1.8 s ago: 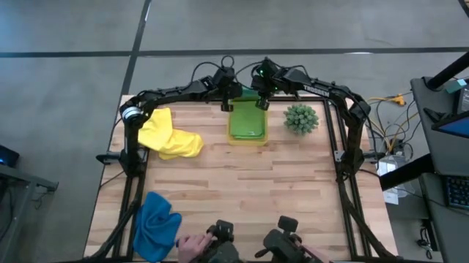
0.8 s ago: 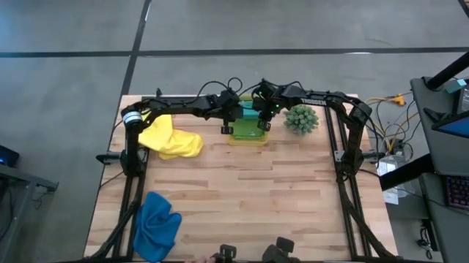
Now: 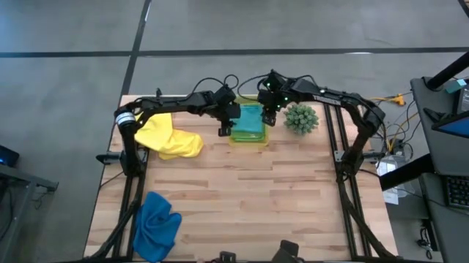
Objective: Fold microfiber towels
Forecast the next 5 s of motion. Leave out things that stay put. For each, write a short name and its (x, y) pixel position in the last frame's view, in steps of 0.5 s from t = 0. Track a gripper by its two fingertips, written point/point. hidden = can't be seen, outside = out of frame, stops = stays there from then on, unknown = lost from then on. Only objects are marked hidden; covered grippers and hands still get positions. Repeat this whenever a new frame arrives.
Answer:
yellow microfiber towel: (167, 136) (167, 136) (167, 136) (167, 136) (167, 136) (167, 136) (168, 136) (176, 141) (184, 146) (193, 150) (193, 152)
robot's left gripper: (236, 117)/(236, 123) (216, 117)/(216, 124) (192, 130)/(192, 136) (199, 132)/(198, 136) (197, 140)/(196, 144) (195, 133)/(194, 137) (195, 138)/(195, 138) (210, 104)/(210, 104) (198, 98)/(198, 98) (191, 122)/(191, 122) (184, 130)/(184, 130)
robot's right gripper: (261, 115)/(263, 110) (264, 111)/(265, 106) (266, 116)/(266, 113) (271, 129)/(271, 126) (276, 125)/(276, 122) (276, 125)/(277, 122) (277, 124)/(277, 122) (255, 113)/(254, 111) (215, 109)/(216, 102) (202, 114)/(200, 103) (197, 121)/(190, 116)

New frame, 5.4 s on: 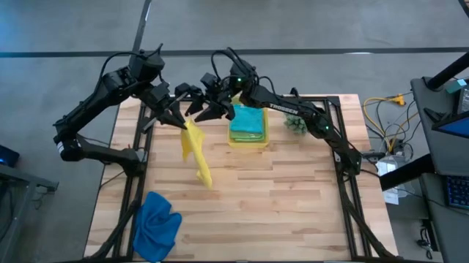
yellow microfiber towel: (196, 150) (201, 145) (196, 141) (191, 137) (198, 129) (205, 121) (222, 111) (246, 99) (255, 79) (249, 104) (249, 134)
robot's left gripper: (187, 128)/(187, 128) (193, 121)/(193, 121) (183, 117)/(183, 117) (177, 116)/(177, 116) (179, 114)/(179, 114) (181, 107)/(181, 107) (195, 97)/(195, 97) (215, 74)/(215, 74) (225, 46)/(225, 46) (215, 99)/(215, 99) (212, 154)/(212, 154)
robot's right gripper: (195, 120)/(187, 116) (202, 132)/(194, 130) (206, 141)/(201, 139) (214, 137)/(211, 135) (211, 135)/(210, 133) (233, 117)/(233, 117) (267, 94)/(267, 94) (288, 77)/(288, 77) (292, 46)/(292, 46) (279, 109)/(279, 109) (279, 164)/(279, 164)

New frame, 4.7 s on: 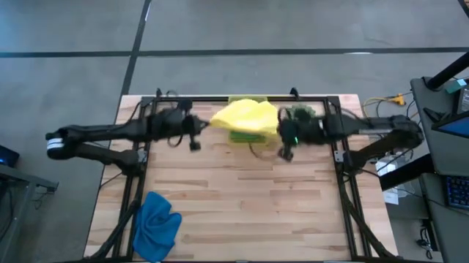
yellow microfiber towel: (246, 118) (251, 145) (256, 167) (256, 186) (255, 192) (255, 192) (255, 193) (256, 195) stops
robot's left gripper: (211, 121)/(211, 121) (221, 172)/(221, 172) (227, 196)/(227, 196) (225, 221)/(225, 221) (226, 227)/(226, 230) (227, 224)/(227, 232) (231, 216)/(233, 223) (231, 221)/(232, 227) (230, 228)/(230, 228) (225, 230)/(225, 230) (234, 181)/(234, 181)
robot's right gripper: (279, 135)/(279, 135) (282, 177)/(282, 177) (292, 209)/(292, 209) (288, 228)/(288, 228) (287, 232)/(287, 232) stops

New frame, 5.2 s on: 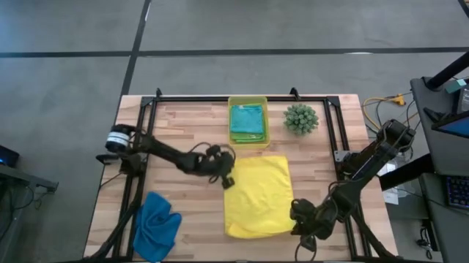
robot's left gripper: (234, 165)/(234, 166) (230, 155)/(230, 155) (229, 211)/(229, 212) (231, 228)/(230, 235) (233, 230)/(235, 236) (233, 228)/(236, 235) (239, 232)/(241, 239) (236, 235)/(240, 242) (237, 238)/(237, 238) (236, 219)/(236, 219) (236, 199)/(236, 199)
robot's right gripper: (291, 234)/(291, 234) (294, 237)/(294, 237) (291, 233)/(291, 233) (291, 233)/(291, 233) (291, 234)/(291, 234) (291, 234)/(291, 234) (291, 235)/(291, 235) (293, 237)/(293, 237) (293, 237)/(293, 237) (292, 234)/(292, 234) (292, 215)/(292, 215)

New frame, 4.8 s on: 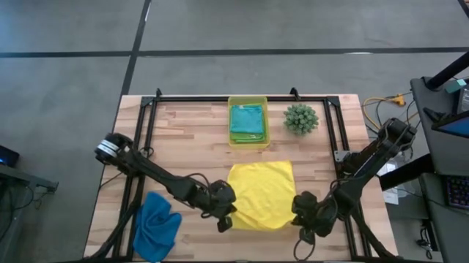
yellow microfiber towel: (262, 196) (261, 189) (261, 188) (261, 186) (261, 185) (261, 184) (261, 183) (260, 184) (259, 186) (254, 199) (254, 204)
robot's left gripper: (237, 210)/(237, 210) (237, 186)/(237, 186) (234, 171)/(234, 171) (232, 168)/(232, 168) (233, 162)/(233, 162) (230, 158)/(231, 161) (238, 167)/(239, 174) (231, 169)/(231, 170) (226, 179)/(226, 179) (222, 209)/(222, 210) (242, 197)/(242, 197)
robot's right gripper: (291, 223)/(291, 223) (290, 198)/(290, 198) (285, 180)/(285, 180) (287, 173)/(287, 173) (287, 167)/(287, 167) (285, 163)/(285, 162) (279, 177)/(280, 170) (281, 192)/(282, 186) (283, 196)/(284, 191) stops

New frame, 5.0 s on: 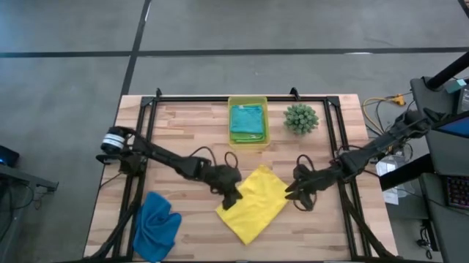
yellow microfiber towel: (254, 204) (254, 204) (249, 194) (243, 188) (241, 186) (241, 186) (241, 186) (241, 186) (240, 188) stops
robot's left gripper: (242, 197)/(242, 197) (267, 183)/(267, 183) (252, 167)/(252, 167) (239, 155)/(239, 155) (214, 179)/(214, 179) (204, 197)/(204, 198) (220, 212)/(215, 219) (226, 214)/(220, 222) (225, 215)/(222, 221) (223, 217)/(222, 217) (223, 216)/(223, 216)
robot's right gripper: (285, 197)/(285, 192) (291, 199)/(291, 194) (291, 202)/(291, 196) (288, 199)/(288, 193) (271, 210)/(271, 203) (266, 220)/(263, 210) (259, 224)/(256, 214) (257, 222)/(256, 212) (258, 221)/(256, 211) (263, 227)/(258, 219) (262, 223)/(260, 220)

